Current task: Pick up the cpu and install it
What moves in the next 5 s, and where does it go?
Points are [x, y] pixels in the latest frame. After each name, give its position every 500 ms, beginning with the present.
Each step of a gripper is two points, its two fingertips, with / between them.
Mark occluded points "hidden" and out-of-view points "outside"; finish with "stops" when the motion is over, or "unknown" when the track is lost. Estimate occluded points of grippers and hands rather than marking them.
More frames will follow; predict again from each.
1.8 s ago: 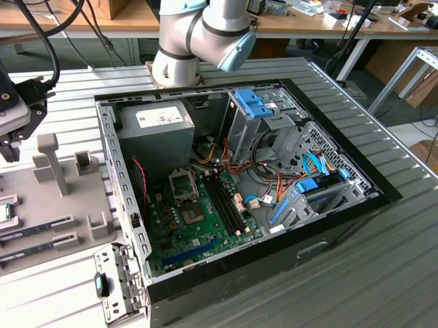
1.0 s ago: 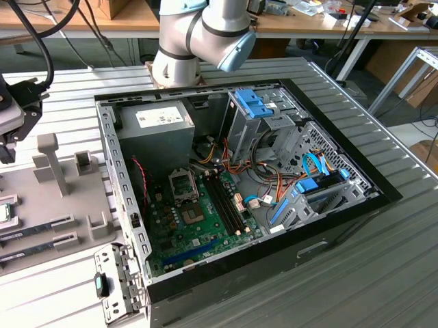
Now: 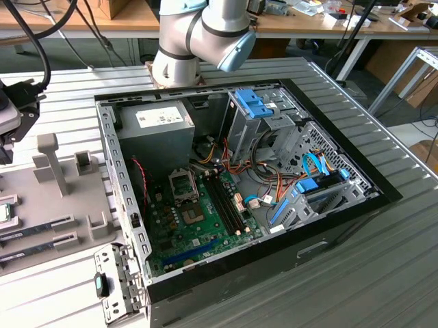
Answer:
gripper: [7, 158]/[6, 158] [6, 158]/[6, 158] [6, 159]/[5, 159] [5, 159]/[5, 159] [4, 159]/[4, 159] [4, 160]/[3, 160] [3, 160]/[2, 160] [1, 161]/[0, 161] outside outside outside

